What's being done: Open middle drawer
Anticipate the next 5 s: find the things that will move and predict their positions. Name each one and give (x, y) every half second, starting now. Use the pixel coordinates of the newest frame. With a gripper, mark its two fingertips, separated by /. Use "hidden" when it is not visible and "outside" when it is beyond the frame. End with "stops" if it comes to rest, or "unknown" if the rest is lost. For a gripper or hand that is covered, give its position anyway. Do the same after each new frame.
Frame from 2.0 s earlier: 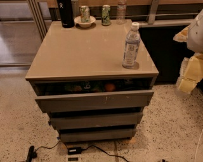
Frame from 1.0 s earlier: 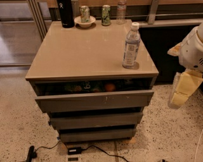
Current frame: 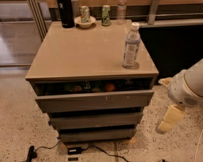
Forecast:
robot gripper: (159, 82)/(159, 132) (155, 90)/(154, 140) (150, 99)/(148, 147) (144, 108)/(142, 153) (138, 118)/(136, 159) (134, 120)/(133, 158) (135, 120)/(133, 158) (133, 119)/(131, 156) (130, 117)/(129, 152) (125, 115)/(123, 148) (122, 113)/(120, 147)

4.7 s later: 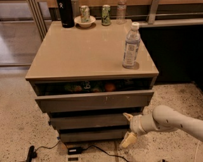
robot gripper: (123, 114)/(121, 147) (121, 113)/(119, 146) (120, 112)/(117, 146) (119, 112)/(116, 145) (118, 111)/(116, 144) (117, 111)/(115, 143) (117, 111)/(115, 142) (116, 111)/(114, 142) (116, 111)/(115, 142) (117, 111)/(116, 142) (118, 111)/(116, 142)

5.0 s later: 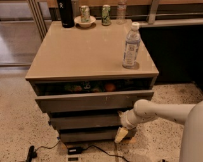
robot gripper: (118, 111)/(116, 142) (118, 112)/(117, 142) (119, 112)/(117, 142) (120, 115)/(119, 144) (122, 116)/(122, 148) (123, 115)/(122, 146) (123, 114)/(121, 145) (124, 114)/(122, 146) (123, 114)/(122, 146) (123, 115)/(122, 146) (121, 115)/(121, 147)

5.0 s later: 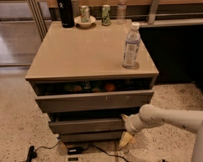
gray wooden drawer: (96, 121) (96, 121) (96, 122) (96, 122) (97, 123) (97, 124) (97, 125) (97, 127) (97, 128) (97, 130) (97, 131)
robot gripper: (121, 115)/(121, 147) (121, 115)/(120, 146) (121, 115)/(121, 146) (123, 116)/(122, 147) (125, 118)/(125, 148) (127, 120)/(128, 150) (129, 122)/(131, 152) (131, 125)/(134, 155) (133, 128)/(137, 158) (135, 131)/(139, 160) (137, 134)/(142, 161)

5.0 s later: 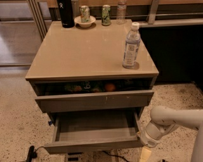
robot gripper: (137, 134)/(142, 161) (134, 131)/(138, 158) (131, 129)/(134, 154) (129, 129)/(131, 150) (130, 135)/(131, 144) (131, 138)/(131, 140) (132, 138)/(133, 140) (130, 137)/(130, 139) (125, 136)/(126, 138) (120, 135)/(121, 138) (115, 134)/(116, 137)

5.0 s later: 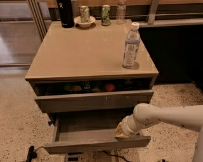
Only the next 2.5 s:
gray wooden drawer: (97, 131) (97, 131) (97, 131) (97, 132) (98, 135) (98, 138)
robot gripper: (115, 134)/(116, 137) (114, 134)/(115, 137) (113, 134)/(114, 137) (112, 133)/(114, 139) (113, 127)/(116, 145) (113, 121)/(118, 151)

